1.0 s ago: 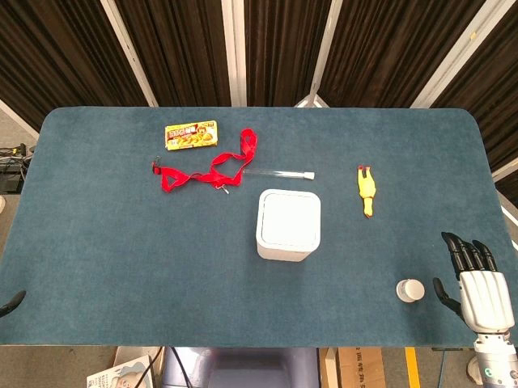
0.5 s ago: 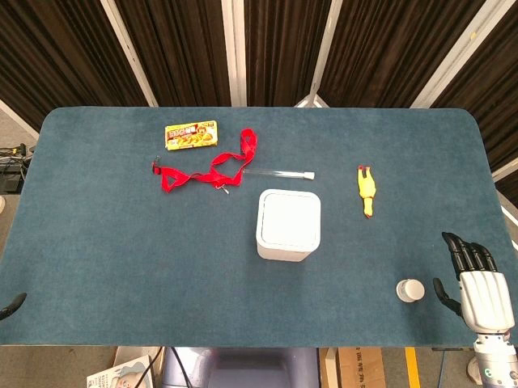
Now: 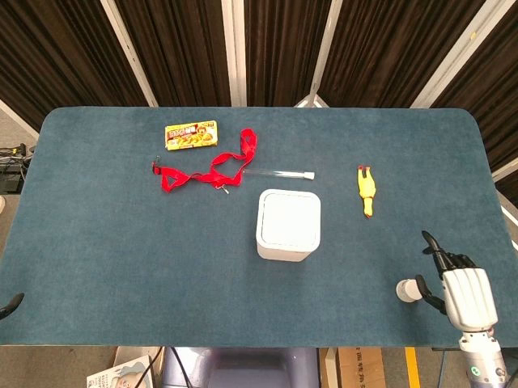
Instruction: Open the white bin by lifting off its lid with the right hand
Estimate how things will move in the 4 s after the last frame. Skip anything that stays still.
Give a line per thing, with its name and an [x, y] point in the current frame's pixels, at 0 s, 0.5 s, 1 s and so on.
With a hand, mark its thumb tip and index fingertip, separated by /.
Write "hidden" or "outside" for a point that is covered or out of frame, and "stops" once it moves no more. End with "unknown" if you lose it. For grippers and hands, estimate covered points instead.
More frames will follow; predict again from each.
right robot hand: [418, 276]/[423, 231] [379, 278]/[359, 228] [355, 277]/[328, 228] [340, 276]/[310, 231] [330, 279]/[300, 236] [327, 280]/[298, 238] [354, 256]/[341, 218] [390, 252]/[389, 206] [417, 262]/[419, 218]

